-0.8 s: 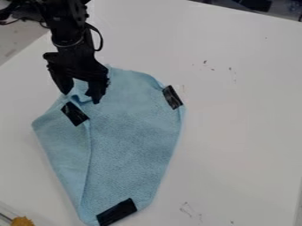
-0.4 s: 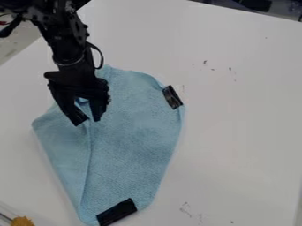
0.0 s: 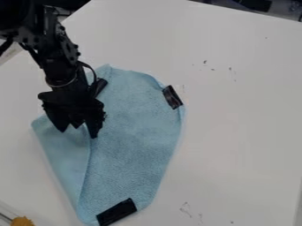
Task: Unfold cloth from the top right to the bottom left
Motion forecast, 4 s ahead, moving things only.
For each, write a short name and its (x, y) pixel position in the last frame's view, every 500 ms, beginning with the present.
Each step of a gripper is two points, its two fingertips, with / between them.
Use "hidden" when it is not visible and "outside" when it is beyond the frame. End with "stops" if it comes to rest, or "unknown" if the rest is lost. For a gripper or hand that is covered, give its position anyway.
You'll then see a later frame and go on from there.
light blue cloth: (112, 138) (111, 133) (113, 128) (112, 128) (107, 133) (101, 134) (89, 133) (82, 135) (80, 136)
black robot gripper: (62, 132)/(93, 138) (65, 126)/(90, 131) (70, 121)/(82, 123) (61, 115)/(69, 116) (38, 127)/(45, 127) (17, 147)/(25, 146) (5, 139)/(11, 140) (0, 129)/(12, 130) (0, 124)/(18, 125)

